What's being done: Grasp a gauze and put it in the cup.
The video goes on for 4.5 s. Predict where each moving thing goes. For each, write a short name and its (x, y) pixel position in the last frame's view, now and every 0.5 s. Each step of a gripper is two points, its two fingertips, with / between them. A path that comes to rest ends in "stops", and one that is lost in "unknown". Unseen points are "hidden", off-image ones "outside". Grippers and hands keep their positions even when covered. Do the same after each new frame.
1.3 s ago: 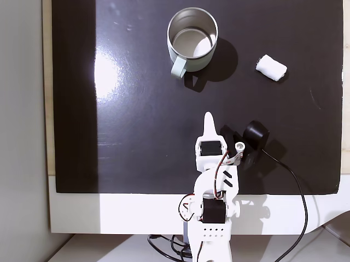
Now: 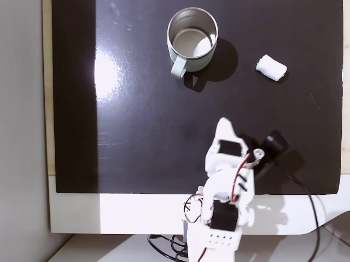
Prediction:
white gauze roll: (271, 68) (271, 68) (271, 68) (271, 68) (270, 69) (267, 71) (266, 60) (217, 40) (186, 35) (187, 40)
gripper: (224, 119)/(224, 119) (248, 97)/(256, 88) (261, 89)/(280, 68) (266, 79)/(285, 59) (267, 82)/(284, 63) (267, 81)/(270, 78) (272, 68)/(275, 64) (217, 44)/(219, 39) (192, 38)/(193, 32) (192, 41)/(195, 32)

